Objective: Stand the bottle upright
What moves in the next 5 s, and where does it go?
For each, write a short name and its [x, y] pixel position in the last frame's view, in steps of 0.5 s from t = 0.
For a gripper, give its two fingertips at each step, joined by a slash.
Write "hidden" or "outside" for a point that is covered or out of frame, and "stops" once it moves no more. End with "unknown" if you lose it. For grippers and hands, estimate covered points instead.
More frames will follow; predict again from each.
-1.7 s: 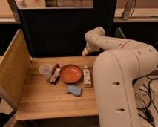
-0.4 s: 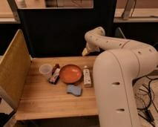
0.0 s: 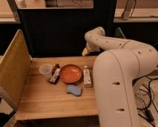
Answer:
robot's right gripper: [83, 56]/[96, 51] [83, 56]/[96, 51] [83, 56]/[96, 51] [83, 56]/[96, 51] [83, 56]/[96, 51] [83, 56]/[96, 51] [83, 56]/[96, 51] [83, 56]/[96, 51] [89, 56]/[102, 50] [87, 59]/[101, 53] [86, 63]/[100, 58]

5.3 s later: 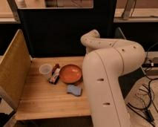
robot's right gripper: [86, 63]/[100, 58] [85, 65]/[98, 60] [83, 69]/[96, 64] [83, 68]/[96, 64] [83, 69]/[96, 65] [83, 70]/[96, 66] [83, 72]/[95, 68] [82, 73]/[94, 69] [80, 73]/[92, 69] [83, 72]/[89, 70] [87, 70]/[88, 70]

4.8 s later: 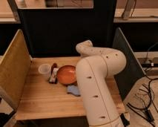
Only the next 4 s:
robot's right gripper: [86, 72]/[88, 71] [87, 68]/[88, 68] [89, 64]/[90, 63] [91, 60]/[91, 60] [92, 57]/[93, 57] [93, 54]/[94, 54] [91, 56]/[92, 56] [91, 57]/[93, 56] [86, 58]/[97, 55]

